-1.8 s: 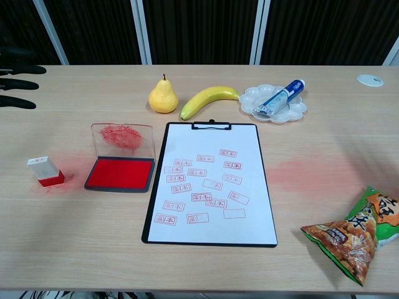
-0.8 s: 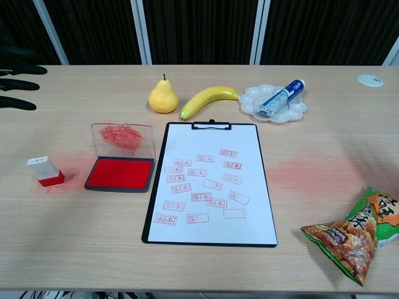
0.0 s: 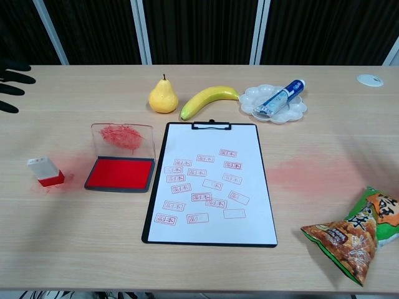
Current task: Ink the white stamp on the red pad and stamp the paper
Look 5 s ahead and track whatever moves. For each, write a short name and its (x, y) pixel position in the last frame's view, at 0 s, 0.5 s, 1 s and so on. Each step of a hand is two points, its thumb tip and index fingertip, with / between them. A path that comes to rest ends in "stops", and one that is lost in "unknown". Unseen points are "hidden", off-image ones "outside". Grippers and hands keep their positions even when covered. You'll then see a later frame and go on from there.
white stamp with red base: (46, 171) (46, 171) (46, 171) (46, 171) (46, 171) (46, 171) (46, 171) (46, 171) (46, 172) (48, 161) (70, 158)
left robot hand: (0, 140)/(17, 111) (0, 128)/(11, 78) (9, 145)/(20, 110) (20, 160)/(29, 138) (32, 165)/(34, 150) (36, 169)/(36, 157) (37, 169)/(34, 159) (40, 170)/(37, 160) (42, 170)/(38, 161) (45, 159)/(41, 150) (67, 156)/(64, 146)

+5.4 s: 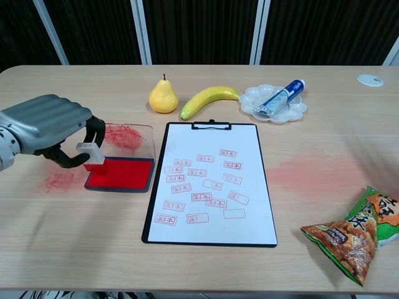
white stamp with red base: (92, 157) (104, 164) (105, 165) (105, 165) (105, 165) (111, 158) (116, 157) (119, 163) (119, 163) (126, 145) (150, 116)
left robot hand: (89, 156)/(87, 145) (101, 164)/(99, 153) (103, 164)/(101, 154) (104, 165)/(101, 154) (105, 165)/(102, 154) (111, 158)/(108, 146) (116, 157)/(113, 146) (120, 163)/(117, 152) (120, 163)/(117, 152) (126, 144)/(122, 131) (152, 115)/(147, 101)

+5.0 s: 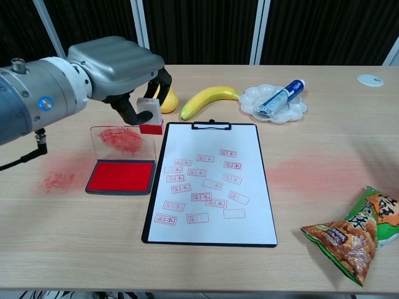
white stamp with red base: (150, 116) (181, 127) (207, 142) (214, 151) (213, 154) (215, 155) stops
left robot hand: (152, 115)/(147, 101) (183, 126)/(178, 114) (209, 141)/(205, 128) (216, 150)/(212, 137) (216, 153)/(213, 141) (219, 154)/(215, 143) (219, 156)/(215, 144) (218, 157)/(215, 146) (219, 158)/(215, 147) stops

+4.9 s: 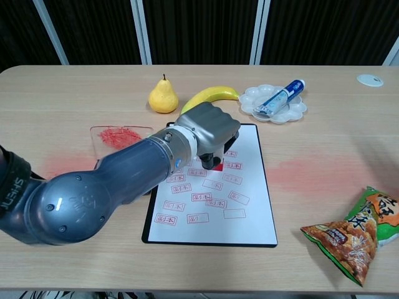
white stamp with red base: (214, 158) (214, 158) (213, 158) (215, 153) (215, 126) (159, 83) (57, 109) (37, 142) (44, 160) (50, 164) (50, 164)
left robot hand: (219, 161)/(215, 148) (218, 161)/(214, 149) (218, 162)/(214, 149) (218, 157)/(214, 144) (218, 130)/(213, 114) (163, 87)/(156, 68) (60, 112)/(56, 94) (40, 145)/(38, 129) (47, 162)/(44, 148) (54, 166)/(51, 153) (54, 167)/(51, 153)

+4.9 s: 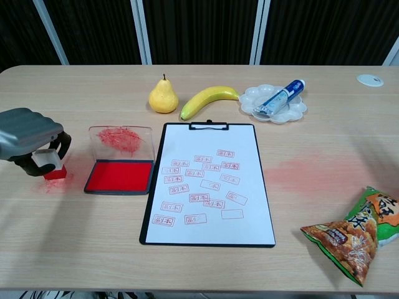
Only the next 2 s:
left robot hand: (54, 166)/(51, 153) (53, 167)/(50, 153) (54, 168)/(51, 154) (52, 166)/(53, 153) (47, 177)/(54, 154)

